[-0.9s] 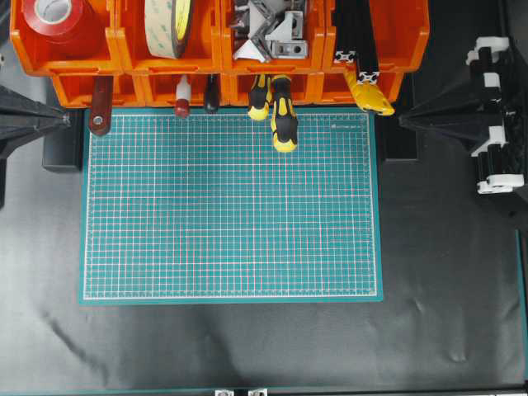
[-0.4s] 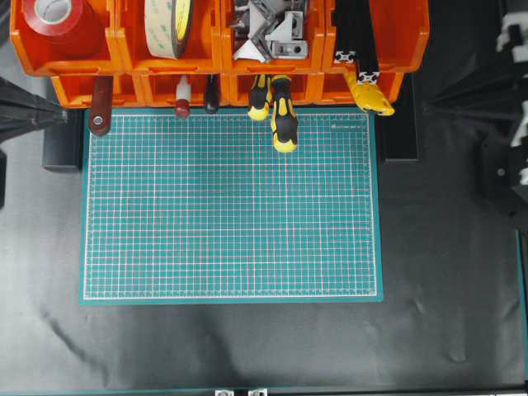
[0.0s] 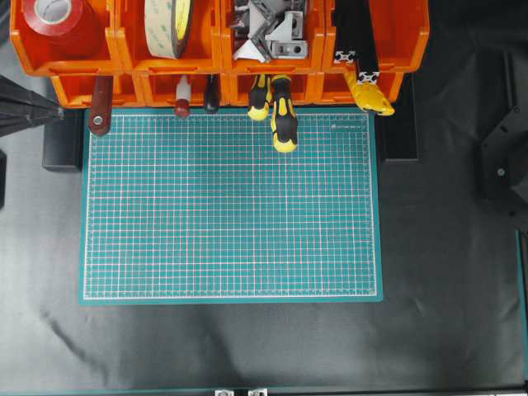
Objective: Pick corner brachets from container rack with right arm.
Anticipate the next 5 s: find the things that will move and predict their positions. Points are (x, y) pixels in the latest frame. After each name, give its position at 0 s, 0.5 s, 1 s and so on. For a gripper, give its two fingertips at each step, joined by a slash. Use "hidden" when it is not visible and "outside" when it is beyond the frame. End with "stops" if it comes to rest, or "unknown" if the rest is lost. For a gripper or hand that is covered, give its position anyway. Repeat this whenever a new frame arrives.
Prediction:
silver corner bracket: (266, 15) (266, 15) (266, 15) (266, 15) (266, 15) (267, 15) (269, 12) hidden hidden (272, 209) (249, 229)
robot's left gripper: (53, 96)/(53, 104) (52, 102)/(52, 109) (52, 104)/(51, 111) (50, 103)/(49, 110) (51, 104)/(50, 111) (49, 103)/(49, 111) (49, 103)/(48, 110) (46, 102)/(46, 109) (37, 100)/(36, 107) (32, 99)/(31, 106) (32, 102)/(31, 110)
robot's right gripper: (443, 25)/(445, 12) outside outside outside (274, 17)/outside outside outside (303, 21)/outside (309, 189)/(308, 158) (270, 227)/(268, 201) (241, 242)/(239, 220)

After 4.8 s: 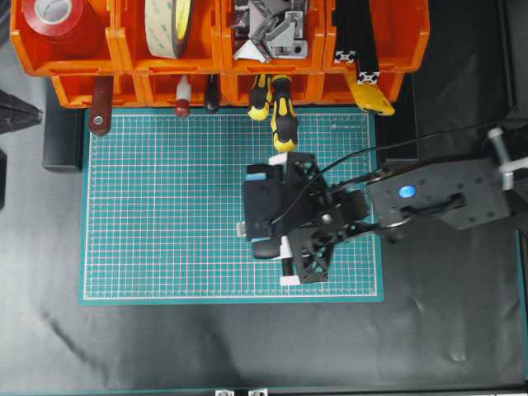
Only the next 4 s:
silver corner bracket: (249, 229) hidden hidden hidden hidden (251, 248) stops
robot's left gripper: (32, 101)/(31, 108) (32, 106)/(31, 113) (27, 105)/(26, 112) (19, 105)/(18, 113) (15, 104)/(14, 112) outside outside stops
robot's right gripper: (251, 244)/(248, 220) (239, 239)/(237, 217) (238, 230)/(237, 208) (242, 263)/(237, 208) (252, 290)/(242, 231) (297, 285)/(285, 215) (369, 256)/(354, 184) (403, 240)/(386, 165) (418, 232)/(402, 158)

